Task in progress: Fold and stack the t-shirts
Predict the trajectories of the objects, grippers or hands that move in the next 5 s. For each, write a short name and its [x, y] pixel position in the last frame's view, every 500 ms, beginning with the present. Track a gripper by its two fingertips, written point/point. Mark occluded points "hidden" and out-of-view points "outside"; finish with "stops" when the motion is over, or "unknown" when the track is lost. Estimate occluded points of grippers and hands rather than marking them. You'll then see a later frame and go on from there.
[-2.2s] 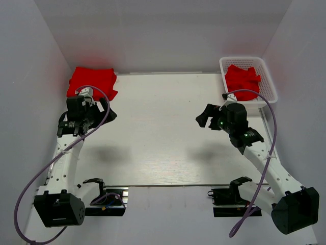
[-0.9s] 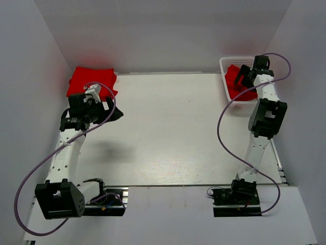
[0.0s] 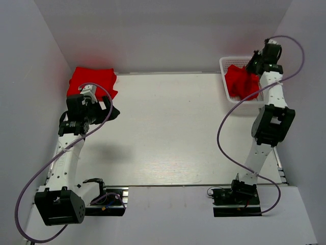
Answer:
red t-shirt: [242, 82] [251, 64] [247, 58] [224, 72] [181, 114] [160, 138] [161, 141] stops
robot's left gripper: [104, 115]/[119, 112] [107, 119]/[121, 114] [108, 119]/[121, 114] [107, 117]/[121, 113] [107, 117]/[120, 113] [104, 120]/[119, 115] [106, 123]/[120, 117] [103, 118]/[118, 112] [107, 127]/[122, 122] [143, 122]/[158, 122] [156, 126]/[169, 129]
robot's right gripper: [247, 67]/[247, 67] [276, 12]/[276, 12] outside outside [166, 37]/[166, 37] [159, 119]/[159, 119] [163, 142]/[170, 134] [173, 121]/[186, 113] [187, 127]/[203, 125] [194, 140]/[209, 143] [199, 144]/[215, 149]

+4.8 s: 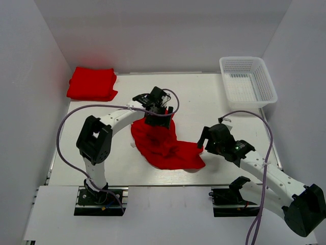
red t-shirt: [161, 141] [161, 141] [161, 141] [161, 140] [161, 140] [163, 138] [167, 119] [167, 91] [167, 82] [171, 105] [170, 113]
robot's left gripper: [155, 126]/[169, 128] [158, 128]/[168, 130] [164, 128]/[164, 128] [161, 126]/[161, 126] [157, 128]/[157, 128] [151, 124]/[151, 124] [129, 87]/[129, 87] [80, 56]/[80, 56] [46, 51]/[46, 51] [106, 64]/[106, 64] [128, 85]/[128, 85]
robot's right gripper: [198, 143]/[213, 148] [201, 145]/[216, 150] [201, 147]/[217, 152] [194, 147]/[208, 150] [192, 149]/[202, 151] [198, 142]/[198, 142] [219, 104]/[219, 104] [264, 68]/[264, 68] [295, 44]/[295, 44] [254, 65]/[254, 65] [229, 84]/[229, 84]

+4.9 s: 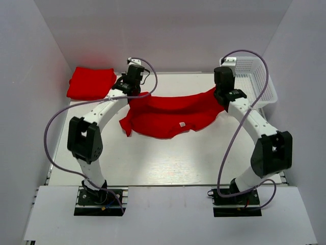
red t-shirt: [171, 114] [170, 107] [170, 108] [169, 128] [167, 127] [166, 127] [166, 127] [169, 130] [177, 129] stops
robot's left gripper: [128, 87]/[128, 87] [116, 64]/[116, 64] [115, 64]/[115, 64] [119, 96]/[134, 95] [120, 94]/[136, 93] [134, 119]/[149, 119] [135, 132]/[149, 133] [154, 145]/[168, 147] [176, 141]/[189, 146] [152, 136]/[166, 141] [154, 139]/[166, 143]
robot's right gripper: [229, 85]/[229, 85] [245, 72]/[245, 72] [252, 76]/[252, 76] [212, 82]/[225, 81] [204, 81]/[221, 80] [190, 127]/[204, 126] [191, 133]/[205, 133] [189, 112]/[203, 113] [183, 97]/[196, 97] [199, 92]/[213, 93] [208, 117]/[224, 120]

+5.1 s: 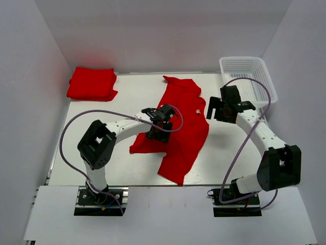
robot's left gripper: [153, 139]/[164, 143] [152, 140]/[162, 142] [153, 140]/[160, 141] [157, 139]/[157, 139] [157, 133]/[157, 133] [147, 134]/[147, 134] [136, 133]/[136, 133] [133, 136]/[133, 136] [133, 136]/[133, 136] [133, 138]/[133, 138] [134, 139]/[134, 139]
robot's right gripper: [209, 117]/[225, 120] [211, 117]/[228, 120] [212, 119]/[228, 122] [212, 120]/[228, 123] [208, 128]/[224, 130] [187, 150]/[202, 146] [174, 179]/[181, 164] [176, 188]/[181, 172] [174, 188]/[184, 173] [174, 186]/[186, 176] [174, 182]/[185, 176]

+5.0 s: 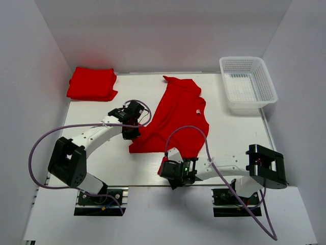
red t-shirt: [177, 129] [177, 129] [177, 128] [175, 124] [171, 106] [168, 84] [176, 84] [181, 101] [173, 132] [169, 136] [170, 131]
robot's left gripper: [133, 139]/[133, 139] [134, 138]/[134, 138] [133, 138]/[133, 138] [130, 126]/[130, 126] [116, 87]/[116, 87] [100, 55]/[100, 55] [68, 30]/[68, 30] [44, 30]/[44, 30] [115, 67]/[115, 67] [123, 96]/[123, 96] [125, 85]/[125, 85]
robot's right gripper: [174, 183]/[186, 177] [177, 176]/[187, 172] [182, 181]/[185, 179] [184, 161]/[184, 161] [205, 107]/[205, 107] [244, 56]/[244, 56] [306, 16]/[306, 16] outside [222, 46]/[222, 46] [203, 81]/[203, 81] [204, 78]/[204, 78]

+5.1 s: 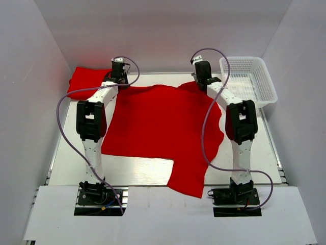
robot's left gripper: [124, 86]/[124, 86] [121, 93]/[121, 93] [118, 94]/[118, 94] [115, 96]/[115, 96] [107, 105]/[121, 101] [108, 97]/[123, 94] [109, 113]/[124, 108] stops
robot's right gripper: [205, 82]/[205, 82] [208, 91]/[208, 91] [209, 107]/[209, 107] [208, 113]/[208, 113] [202, 126]/[217, 123] [191, 125]/[205, 119] [183, 129]/[196, 124] [184, 131]/[198, 127] [188, 130]/[196, 129] [193, 129]/[193, 129] [187, 127]/[187, 127]

